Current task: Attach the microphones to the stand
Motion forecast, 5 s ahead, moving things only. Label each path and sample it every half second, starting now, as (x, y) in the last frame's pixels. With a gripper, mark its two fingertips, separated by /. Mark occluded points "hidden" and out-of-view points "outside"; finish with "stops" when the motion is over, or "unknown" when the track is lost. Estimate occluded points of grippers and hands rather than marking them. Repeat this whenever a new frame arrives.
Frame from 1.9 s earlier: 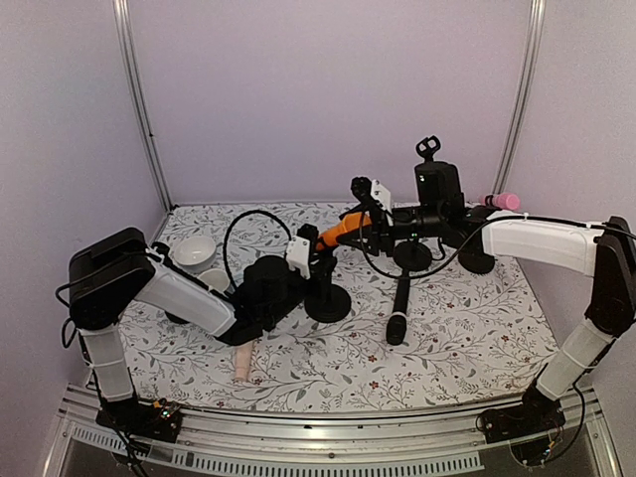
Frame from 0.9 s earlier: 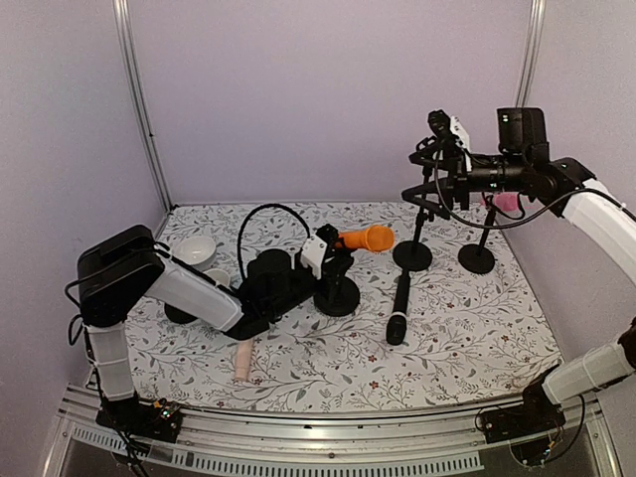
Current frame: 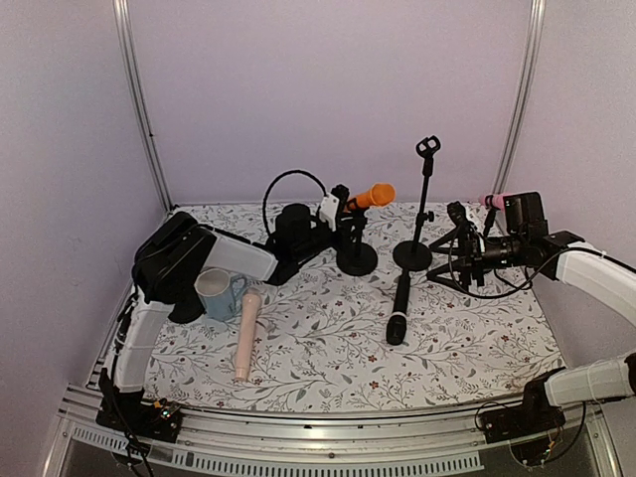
orange microphone: (370, 198) (363, 191) (358, 189) stops
tall black microphone stand: (419, 217) (419, 217) (419, 217) (419, 217) (419, 217) (424, 207) (429, 197) (434, 187) (421, 240) (375, 278) (350, 286)
robot's left gripper: (360, 215)/(365, 218) (353, 209)/(359, 212) (339, 210)/(355, 217) (330, 232)/(348, 239) (347, 223)/(366, 235) (351, 232)/(370, 245) (351, 234)/(370, 246) (340, 230)/(362, 244) (316, 218)/(340, 232) (292, 242)/(313, 261) (294, 251)/(314, 269)
robot's right gripper: (428, 276)/(430, 249) (427, 274)/(430, 248) (427, 270)/(431, 246) (442, 208)/(455, 198) (429, 184)/(440, 178) (420, 171)/(425, 168) (422, 161)/(426, 159) (437, 137)/(441, 134) (438, 175)/(438, 169) (362, 227)/(359, 220) (333, 244)/(331, 236)

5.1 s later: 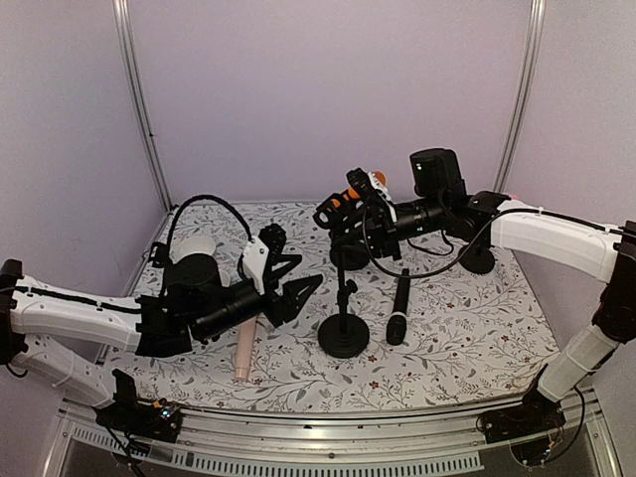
black microphone: (399, 310) (399, 310) (399, 310) (399, 310) (399, 310) (399, 310) (399, 310) (398, 306) (396, 301) (405, 287) (402, 271)
robot's left gripper: (302, 259)/(322, 278) (317, 260)/(338, 279) (329, 252)/(351, 271) (318, 268)/(343, 287) (306, 270)/(332, 289) (299, 271)/(324, 288) (296, 270)/(322, 286) (295, 272)/(320, 288) (291, 263)/(316, 280) (332, 285)/(356, 317) (368, 285)/(404, 318)
robot's right gripper: (331, 245)/(330, 237) (331, 255)/(329, 230) (385, 274)/(385, 234) (410, 303)/(409, 267) (412, 334)/(398, 300) (409, 342)/(390, 314) (406, 341)/(387, 316) (406, 342)/(397, 328) (397, 330)/(388, 312) (404, 304)/(385, 283) (411, 282)/(388, 263)

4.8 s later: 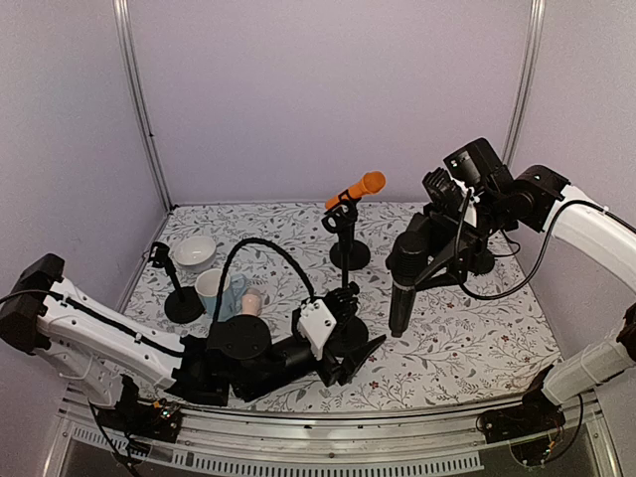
black microphone: (406, 276) (398, 264) (388, 255) (384, 250) (383, 248) (381, 249) (383, 241) (386, 244) (411, 256) stops
robot's left gripper: (357, 302)/(385, 338) (375, 278)/(413, 309) (375, 269)/(410, 293) (385, 263)/(412, 277) (387, 263)/(403, 269) (374, 270)/(390, 277) (377, 256)/(395, 263) (367, 258)/(408, 274) (378, 271)/(409, 300) (403, 287)/(411, 299) (397, 284)/(405, 298)
robot's right gripper: (413, 284)/(390, 265) (401, 270)/(381, 253) (383, 255)/(372, 241) (377, 246)/(370, 233) (376, 244)/(370, 232) (381, 232)/(373, 203) (374, 238)/(374, 214) (377, 239)/(376, 225) (415, 262)/(400, 242) (419, 270)/(402, 250) (409, 259)/(394, 232)

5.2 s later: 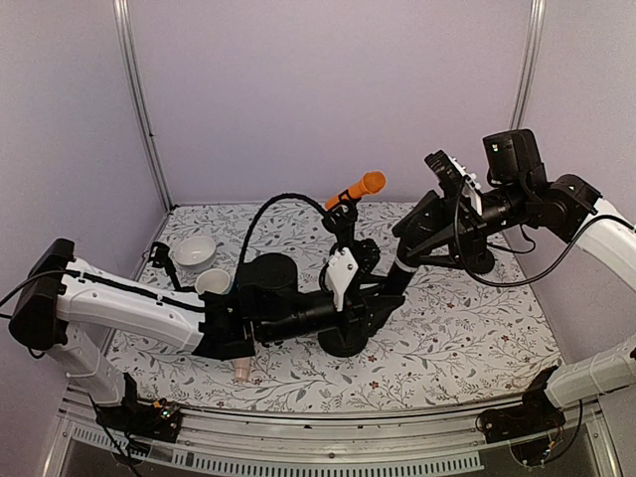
black microphone: (409, 254) (410, 253) (408, 251) (422, 193) (437, 132) (431, 129) (413, 147) (400, 161) (383, 168) (376, 172) (365, 174)
robot's left gripper: (394, 284)/(403, 297) (396, 281)/(405, 294) (391, 273)/(406, 294) (325, 275)/(347, 291) (334, 234)/(361, 244) (340, 229)/(351, 232) (344, 230)/(355, 234) (343, 229)/(353, 233) (338, 223)/(349, 227) stops
robot's right gripper: (407, 257)/(394, 233) (407, 257)/(395, 233) (404, 250)/(395, 232) (423, 176)/(420, 158) (448, 84)/(455, 72) (434, 108)/(434, 97) (431, 112)/(426, 100) (411, 148)/(407, 133) (386, 152)/(385, 134) (379, 166)/(379, 147) (364, 166)/(366, 151)

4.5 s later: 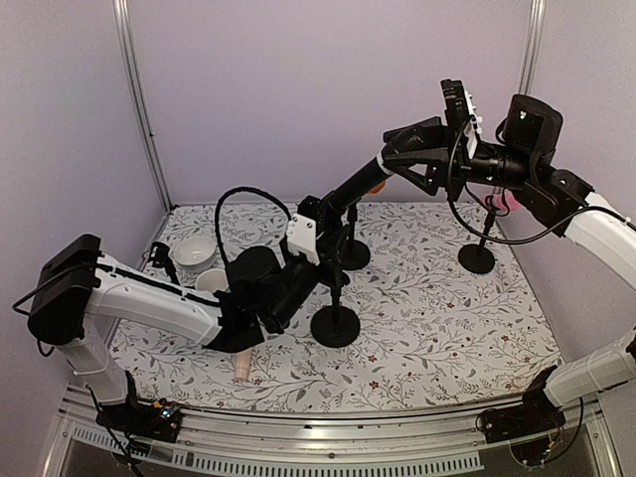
tall black microphone stand: (335, 281) (334, 281) (334, 281) (334, 281) (334, 281) (333, 282) (322, 271) (311, 245) (310, 226) stops
black microphone: (376, 172) (364, 175) (353, 178) (342, 186) (332, 193) (330, 194) (331, 188) (325, 166) (314, 145) (307, 144) (303, 145)
robot's left gripper: (338, 224)/(349, 228) (335, 224)/(346, 228) (334, 225)/(345, 229) (332, 224)/(343, 228) (333, 225)/(343, 229) (331, 226)/(341, 229) (341, 229)/(351, 236) (311, 179)/(319, 184) (312, 172)/(318, 175) (300, 169)/(317, 176) (264, 196)/(290, 200)
robot's right gripper: (378, 166)/(379, 147) (363, 167)/(365, 152) (354, 172)/(357, 156) (335, 186)/(338, 170) (330, 193)/(333, 177) (328, 193)/(331, 176) (395, 202)/(397, 171) (432, 310)/(429, 278) (434, 308)/(429, 272) stops

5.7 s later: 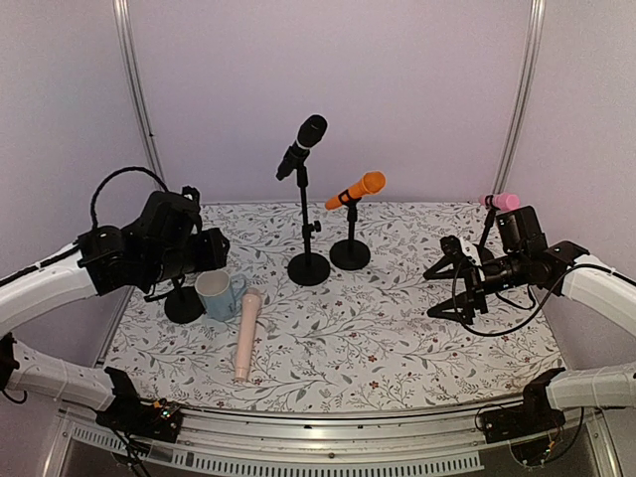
pale peach microphone: (247, 333) (248, 333) (250, 331) (254, 331) (264, 329) (298, 311) (357, 279) (373, 274) (374, 269) stops
robot's left gripper: (206, 248)/(229, 244) (237, 314)/(259, 317) (239, 348)/(259, 352) (245, 353)/(261, 357) (253, 355)/(268, 358) (280, 343)/(293, 349) (337, 318)/(347, 328) (351, 311)/(361, 321) (349, 305)/(360, 315) (353, 306)/(364, 316) (345, 302)/(363, 317)
robot's right gripper: (429, 313)/(425, 277) (428, 313)/(425, 277) (427, 314)/(423, 280) (427, 314)/(424, 280) (427, 314)/(424, 279) (422, 270)/(423, 241) (411, 248)/(410, 237) (399, 253)/(396, 248) (387, 251)/(385, 246) (381, 249)/(381, 244) (379, 250)/(381, 245)

